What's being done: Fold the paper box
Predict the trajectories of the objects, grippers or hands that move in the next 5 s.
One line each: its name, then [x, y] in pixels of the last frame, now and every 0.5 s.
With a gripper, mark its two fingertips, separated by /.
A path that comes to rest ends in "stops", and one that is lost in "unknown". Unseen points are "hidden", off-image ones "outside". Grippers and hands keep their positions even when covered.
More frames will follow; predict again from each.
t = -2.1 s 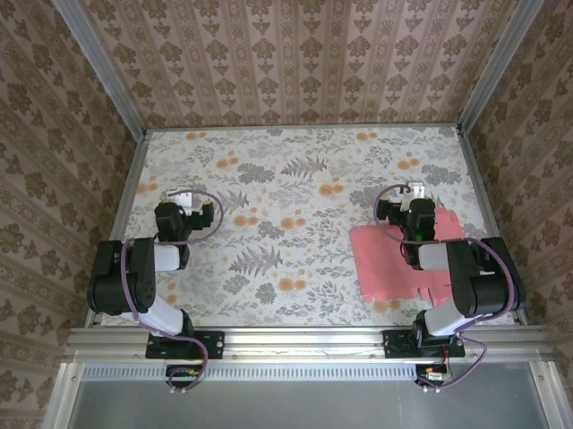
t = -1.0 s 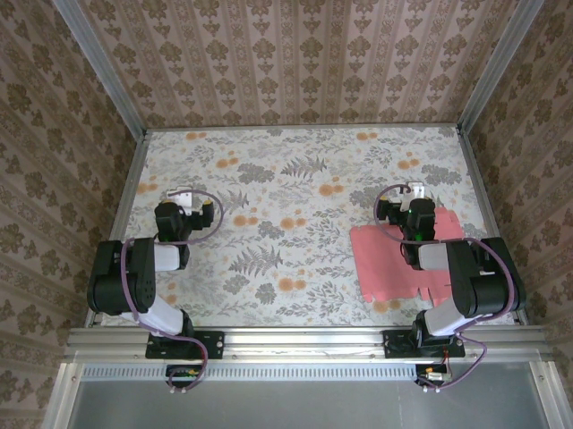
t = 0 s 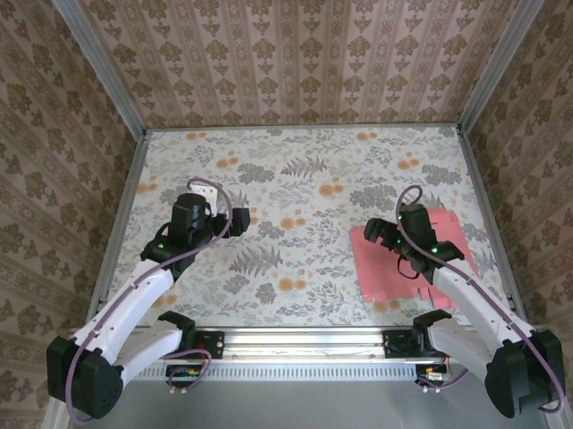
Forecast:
pink and white paper box blank: [415, 257] [395, 254] [357, 248] [316, 244] [316, 244] [315, 243] [312, 239] [302, 236] [293, 236] stops
robot's left gripper: [213, 209]/[244, 211] [214, 217]/[244, 217] [206, 221]/[235, 216] [187, 222]/[216, 213] [233, 223]/[259, 223] [266, 241]/[291, 242] [268, 248]/[293, 247] [264, 265]/[290, 262] [272, 246]/[299, 251] [307, 234]/[326, 245] [323, 235]/[341, 251]
robot's right gripper: [372, 227]/[401, 238] [349, 251]/[378, 261] [301, 243]/[330, 249] [250, 240]/[279, 239] [322, 237]/[350, 243] [336, 248]/[363, 258] [336, 244]/[362, 256] [318, 215]/[343, 225] [317, 211]/[344, 217] [356, 237]/[384, 239] [367, 251]/[397, 254]

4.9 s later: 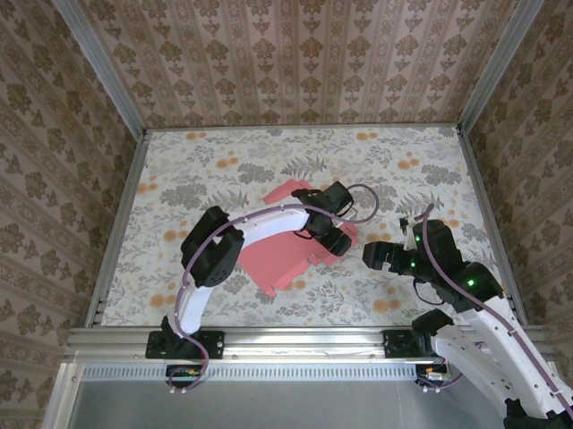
pink and white paper box blank: [293, 236] [293, 236] [293, 236] [293, 236] [293, 236] [293, 236] [293, 236] [293, 237] [296, 230] [302, 218] [341, 235]
robot's left gripper: [324, 234]/[341, 249] [326, 236]/[344, 255] [325, 238]/[344, 257] [326, 239]/[342, 255] [329, 242]/[341, 255] [327, 240]/[342, 256] [329, 244]/[341, 257] [331, 246]/[340, 255] [329, 241]/[334, 246] [334, 208]/[339, 213] [319, 156]/[324, 156]
robot's right gripper: [366, 251]/[396, 254] [367, 251]/[397, 255] [367, 251]/[398, 254] [367, 251]/[398, 254] [367, 250]/[398, 254] [367, 250]/[398, 254] [367, 250]/[398, 254] [367, 250]/[398, 254] [367, 248]/[397, 252] [367, 248]/[397, 252] [365, 238]/[393, 242]

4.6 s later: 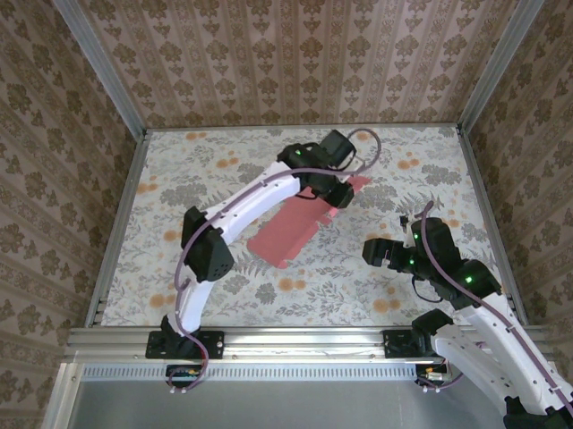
pink and white paper box blank: [303, 215] [350, 240] [362, 249] [364, 251] [364, 251] [364, 251] [346, 251] [317, 252] [298, 251] stops
robot's left gripper: [339, 197]/[345, 201] [306, 157]/[310, 156] [285, 199]/[293, 196] [320, 201]/[331, 204] [331, 201]/[342, 206] [335, 205]/[341, 207] [329, 210]/[329, 210] [282, 216]/[283, 216] [246, 219]/[250, 218] [239, 225]/[252, 223] [251, 243]/[266, 242]
robot's right gripper: [367, 248]/[397, 252] [363, 237]/[391, 241] [357, 238]/[386, 244] [351, 254]/[379, 264] [335, 269]/[363, 275] [335, 272]/[364, 278] [335, 270]/[363, 276] [322, 264]/[350, 267] [302, 267]/[330, 266] [293, 268]/[320, 266] [291, 273]/[318, 271]

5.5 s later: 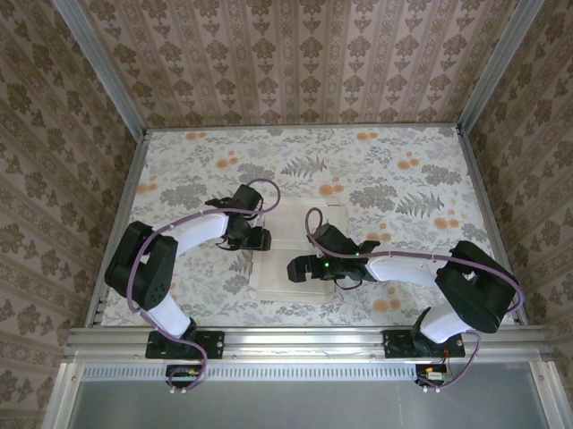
robot's left gripper: [247, 245]/[264, 246] [251, 244]/[267, 244] [256, 240]/[270, 241] [266, 239]/[279, 239] [270, 241]/[283, 241] [264, 226]/[277, 225] [247, 202]/[262, 200] [250, 196]/[266, 195] [253, 197]/[268, 196] [258, 195]/[271, 194] [269, 188]/[282, 188]

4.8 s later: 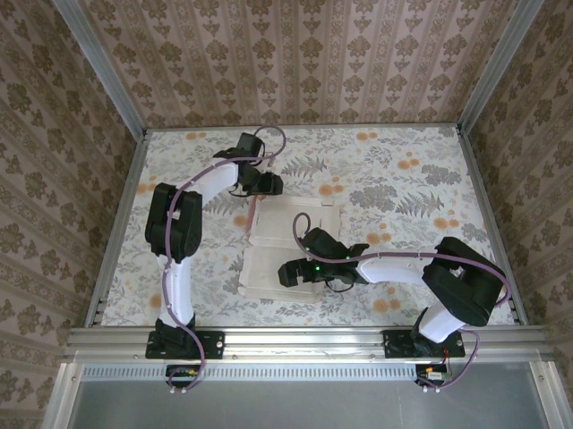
robot's left gripper: [266, 191]/[279, 191] [269, 195]/[283, 196] [253, 192]/[269, 193] [248, 191]/[265, 192] [248, 194]/[265, 195] [253, 195]/[268, 195] [261, 196]/[274, 196] [264, 197]/[277, 197] [265, 197]/[278, 198] [263, 191]/[276, 191] [230, 193]/[246, 193]

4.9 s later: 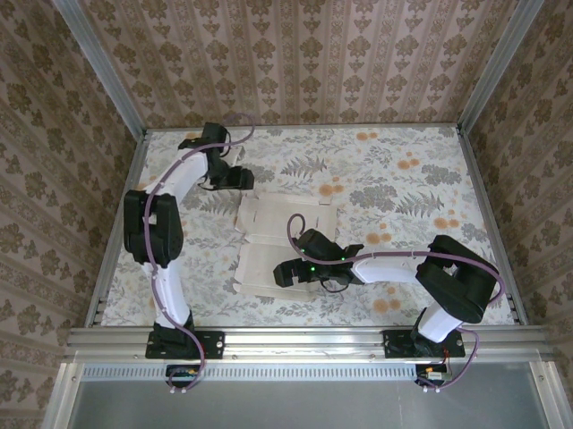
pink and white paper box blank: [283, 246] [281, 246] [281, 246] [282, 245] [283, 244] [288, 247] [294, 248] [294, 250] [293, 252] [293, 254] [298, 254]
robot's left gripper: [234, 187]/[250, 187] [236, 210]/[247, 209] [239, 214]/[244, 213] [242, 214]/[242, 214] [242, 214]/[242, 214] [247, 221]/[247, 221] [251, 221]/[251, 221] [251, 224]/[251, 224] [250, 235]/[252, 236] [250, 242]/[252, 242] [257, 243]/[258, 244]
robot's right gripper: [279, 277]/[305, 271] [277, 277]/[303, 270] [277, 277]/[303, 270] [277, 277]/[303, 270] [279, 274]/[305, 269] [294, 273]/[311, 271] [303, 286]/[305, 285] [304, 283]/[306, 283] [305, 282]/[306, 281] [303, 284]/[304, 284] [296, 280]/[298, 280]

